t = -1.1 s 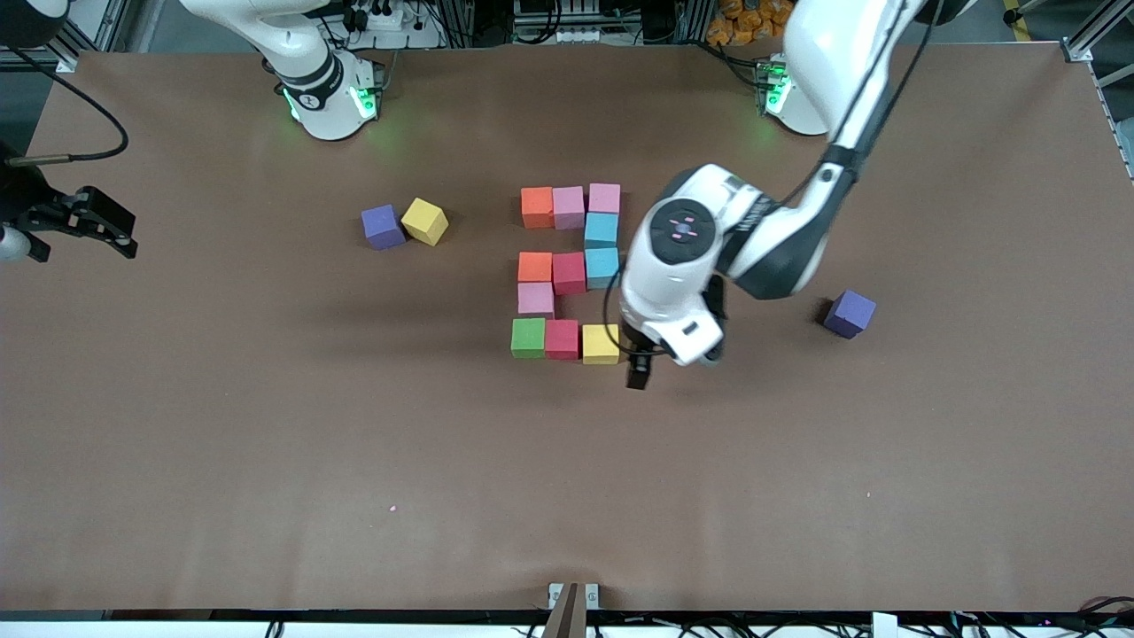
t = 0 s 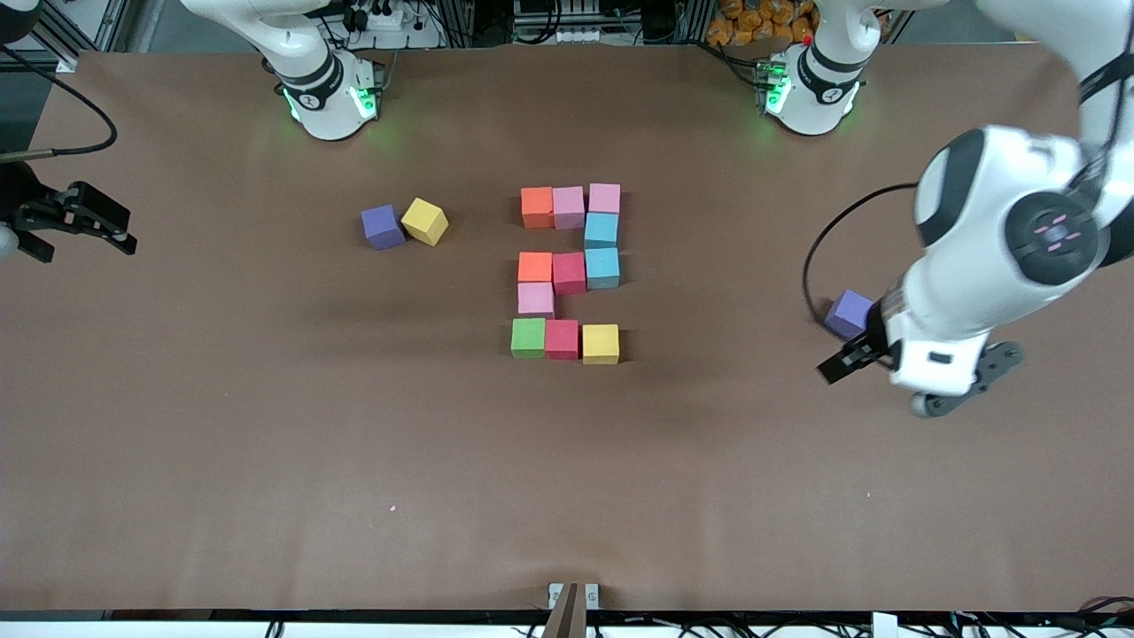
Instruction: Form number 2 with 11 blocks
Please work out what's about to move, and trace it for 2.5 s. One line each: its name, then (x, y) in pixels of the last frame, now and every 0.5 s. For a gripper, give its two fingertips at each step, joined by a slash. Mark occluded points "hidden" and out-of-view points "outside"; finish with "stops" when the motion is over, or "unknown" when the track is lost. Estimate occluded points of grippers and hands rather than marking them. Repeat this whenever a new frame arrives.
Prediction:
robot's left gripper: (829, 373)/(879, 338) (890, 327)/(956, 307) (920, 264)/(993, 244) (923, 239)/(999, 228) (920, 227)/(997, 222) (934, 222)/(1009, 219)
robot's right gripper: (57, 256)/(134, 249) (70, 248)/(144, 241) (73, 243)/(146, 235) (75, 239)/(149, 231) (81, 240)/(155, 231) (85, 235)/(157, 226)

